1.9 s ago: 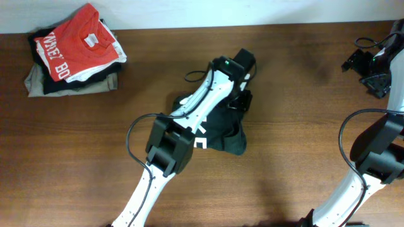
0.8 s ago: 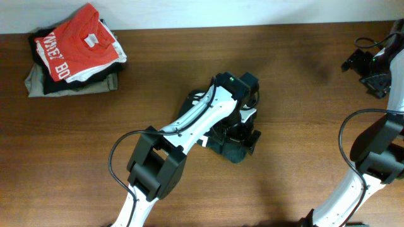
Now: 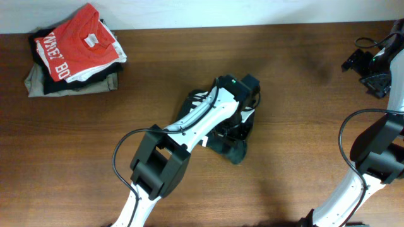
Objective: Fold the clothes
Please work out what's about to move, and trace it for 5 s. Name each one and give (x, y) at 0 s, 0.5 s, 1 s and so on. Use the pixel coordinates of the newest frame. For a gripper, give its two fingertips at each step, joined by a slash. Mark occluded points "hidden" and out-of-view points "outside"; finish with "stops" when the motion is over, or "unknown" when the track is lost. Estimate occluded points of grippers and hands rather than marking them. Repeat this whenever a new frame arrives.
black Nike T-shirt: (218, 125) (224, 131) (227, 132) (231, 134) (232, 134) (227, 127) (182, 83) (166, 67) (150, 50) (117, 28) (83, 28)
robot's left gripper: (236, 146)/(236, 146) (246, 150)/(264, 161) (244, 109)/(263, 117) (242, 83)/(270, 95) (176, 98)/(193, 95) (217, 113)/(223, 114) (151, 85)/(158, 78) (166, 77)/(177, 72) (158, 44)/(158, 44) (103, 13)/(103, 12) (52, 23)/(53, 22)

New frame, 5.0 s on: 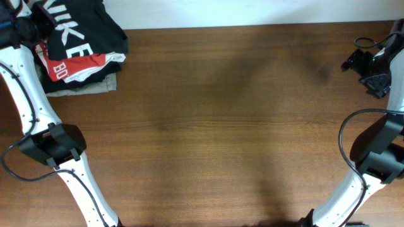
black Nike T-shirt: (83, 28) (66, 48) stops
robot's left gripper: (52, 23)/(53, 22) (4, 53)/(31, 35) (49, 45)/(49, 45) (51, 35)/(51, 35) (80, 28)/(82, 28) (47, 20)/(80, 6) (52, 49)/(89, 33) (88, 87)/(126, 85) (89, 136)/(129, 139) (89, 148)/(122, 140) (91, 150)/(123, 141)

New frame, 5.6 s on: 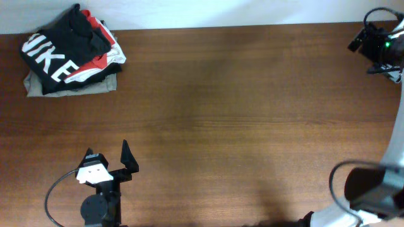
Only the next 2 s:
robot's right gripper: (351, 42)/(380, 64) (333, 81)/(375, 95) (289, 131)/(323, 130) (280, 138)/(313, 136) (280, 138)/(313, 136)

